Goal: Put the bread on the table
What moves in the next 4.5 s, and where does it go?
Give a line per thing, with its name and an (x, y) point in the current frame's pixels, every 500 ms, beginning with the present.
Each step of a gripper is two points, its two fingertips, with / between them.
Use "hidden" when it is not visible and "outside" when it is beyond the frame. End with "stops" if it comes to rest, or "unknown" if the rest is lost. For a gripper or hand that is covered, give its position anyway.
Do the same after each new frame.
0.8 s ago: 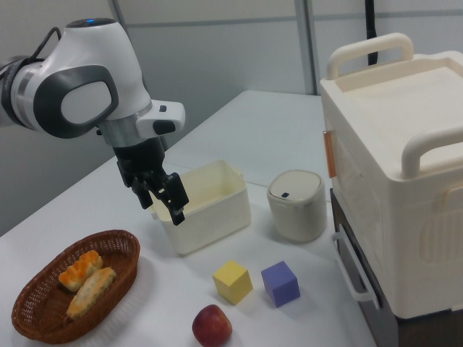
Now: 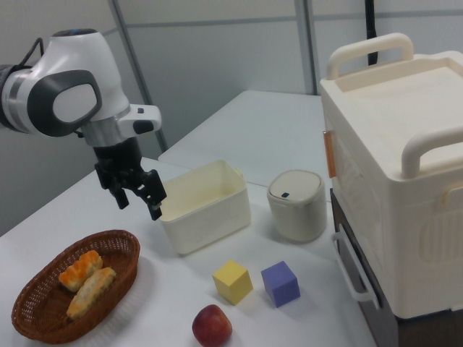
orange-topped bread roll: (80, 271) (80, 271) (80, 271) (80, 271) (81, 273) (79, 257) (127, 244) (171, 258) (207, 286) (243, 314)
gripper: (157, 217)/(127, 207) (113, 215)/(83, 211) (93, 237)/(68, 232) (93, 264)/(70, 258) (95, 273)/(75, 268) (87, 258)/(81, 256) (121, 235)/(114, 233) (219, 261)/(207, 257) (247, 258)/(214, 245) (189, 224)/(161, 209)

